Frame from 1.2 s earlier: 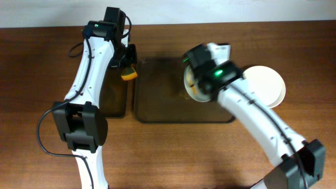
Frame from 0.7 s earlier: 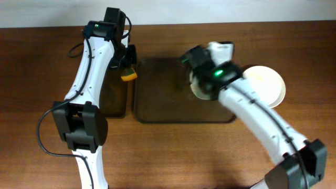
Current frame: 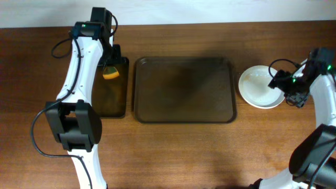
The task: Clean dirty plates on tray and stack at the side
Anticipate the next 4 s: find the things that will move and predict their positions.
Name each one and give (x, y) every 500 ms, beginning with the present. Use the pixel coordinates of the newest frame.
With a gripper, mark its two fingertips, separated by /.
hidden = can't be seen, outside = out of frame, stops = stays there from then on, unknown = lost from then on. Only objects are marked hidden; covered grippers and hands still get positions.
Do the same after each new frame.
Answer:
green and orange sponge: (111, 72) (109, 82) (109, 86) stops
robot's left gripper: (111, 64)/(111, 64) (89, 60)/(116, 58) (76, 43)/(107, 41) (77, 44)/(108, 41) (77, 44)/(108, 41) (68, 40)/(102, 39) (85, 117)/(115, 121) (82, 120)/(112, 122) (82, 120)/(112, 122)
robot's right gripper: (269, 84)/(287, 98) (249, 66)/(273, 73) (267, 97)/(303, 100) (236, 112)/(267, 106) (229, 120)/(256, 114) stops

